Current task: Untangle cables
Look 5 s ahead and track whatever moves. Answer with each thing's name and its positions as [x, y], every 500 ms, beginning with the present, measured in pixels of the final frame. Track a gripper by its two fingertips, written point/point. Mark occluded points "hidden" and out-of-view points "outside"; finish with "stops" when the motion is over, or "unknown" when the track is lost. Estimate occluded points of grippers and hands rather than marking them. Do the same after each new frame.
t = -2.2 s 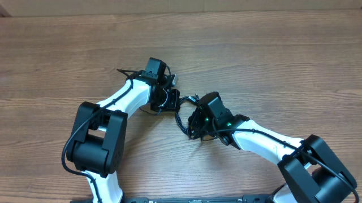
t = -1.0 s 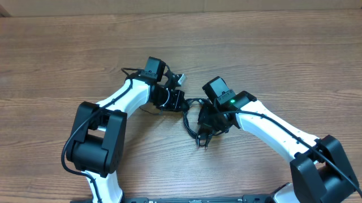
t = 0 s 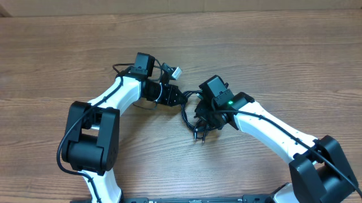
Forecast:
black cable bundle: [197, 112] [197, 112] [197, 112] [195, 103] [194, 97] [196, 101] [195, 105] [194, 105] [194, 105] [191, 101] [192, 98]
robot's left gripper: [186, 100]/[187, 100] [186, 101]/[186, 101] [186, 101]/[186, 101] [181, 97]/[181, 97] [180, 99]/[180, 99] [180, 100]/[181, 100] [179, 100]/[179, 100] stops
robot's right gripper: [199, 115]/[203, 117] [201, 116]/[204, 118] [200, 118]/[201, 118] [192, 93]/[192, 93] [195, 100]/[195, 100] [205, 106]/[205, 106] [230, 118]/[230, 118] [199, 111]/[205, 113] [191, 112]/[196, 116] [191, 107]/[191, 107] [187, 90]/[188, 90]

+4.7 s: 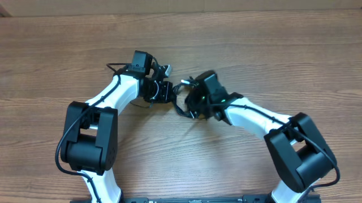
robot's left gripper: [176, 98]/[176, 98] [180, 99]/[180, 99] [181, 100]/[181, 100] [179, 100]/[179, 100] [169, 103]/[169, 103] stops
robot's right gripper: [187, 99]/[187, 99] [187, 96]/[191, 98] [194, 101]/[204, 105] [201, 118]/[203, 119] [200, 123]/[200, 123] [196, 124]/[196, 124] [193, 120]/[193, 120] [196, 123]/[196, 123] [192, 118]/[192, 118] [197, 124]/[197, 124] [192, 119]/[192, 119]

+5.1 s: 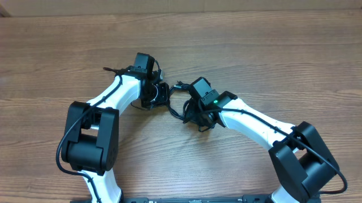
robot's right gripper: [192, 119]/[192, 119] [196, 120]/[196, 120] [191, 122]/[191, 122] [190, 119]/[190, 119] [189, 123]/[189, 123] [186, 118]/[186, 118] [184, 125]/[184, 125] [184, 117]/[184, 117] [188, 116]/[188, 116] [186, 120]/[186, 120] [187, 118]/[187, 118]

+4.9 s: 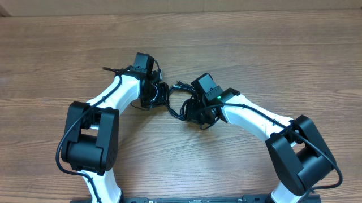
robot's right gripper: [187, 119]/[187, 119] [185, 118]/[185, 118] [185, 117]/[185, 117] [182, 120]/[182, 120] [184, 118]/[184, 118] [185, 115]/[185, 115] [182, 112]/[182, 112] [178, 110]/[178, 110] [196, 102]/[196, 102] [197, 126]/[202, 130] [198, 123]/[202, 128]

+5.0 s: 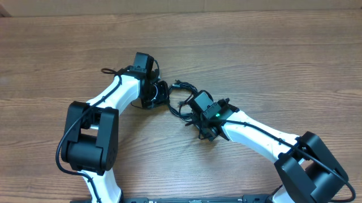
black cable bundle: [186, 103] [189, 104] [185, 105] [183, 106] [185, 106] [188, 106] [188, 103] [188, 101] [186, 103] [192, 98] [192, 99]
robot's left gripper: [168, 102]/[169, 102] [172, 102]/[172, 102] [167, 102]/[167, 101] [165, 101]/[166, 101] [165, 101]/[165, 101] [174, 98]/[174, 98] [175, 91]/[175, 91] [175, 91]/[175, 91] [173, 91]/[173, 91] [180, 82]/[180, 82] [180, 82]/[180, 82]
robot's right gripper: [198, 122]/[203, 127] [200, 120]/[204, 124] [193, 132]/[196, 135] [208, 161]/[210, 162] [198, 131]/[211, 140] [201, 132]/[210, 137] [200, 116]/[207, 121] [191, 142]/[195, 144] [190, 139]/[193, 141] [208, 121]/[212, 125] [208, 104]/[210, 106]

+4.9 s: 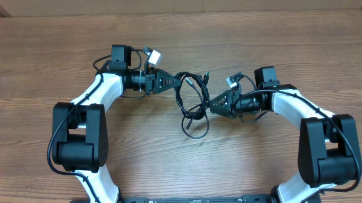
black cable bundle: [192, 99] [192, 99] [192, 99] [192, 99] [192, 99] [190, 97] [188, 95] [186, 92] [198, 95] [203, 99] [203, 100]
robot's left gripper: [180, 82]/[180, 82] [180, 82]/[180, 82] [180, 82]/[180, 82] [180, 82]/[180, 82] [180, 82]/[180, 82] [180, 81]/[180, 81] [174, 81]/[174, 81] [171, 83]/[171, 83] [184, 84]/[184, 84] [191, 87]/[191, 87] [191, 87]/[191, 87]
robot's right gripper: [208, 106]/[211, 110] [203, 110]/[206, 113] [203, 117]/[209, 122] [205, 116]/[208, 117] [198, 117]/[200, 118] [199, 116]/[199, 116] [199, 129]/[199, 129] [197, 101]/[197, 101] [222, 83]/[222, 83] [221, 79]/[221, 79] [226, 72]/[226, 72]

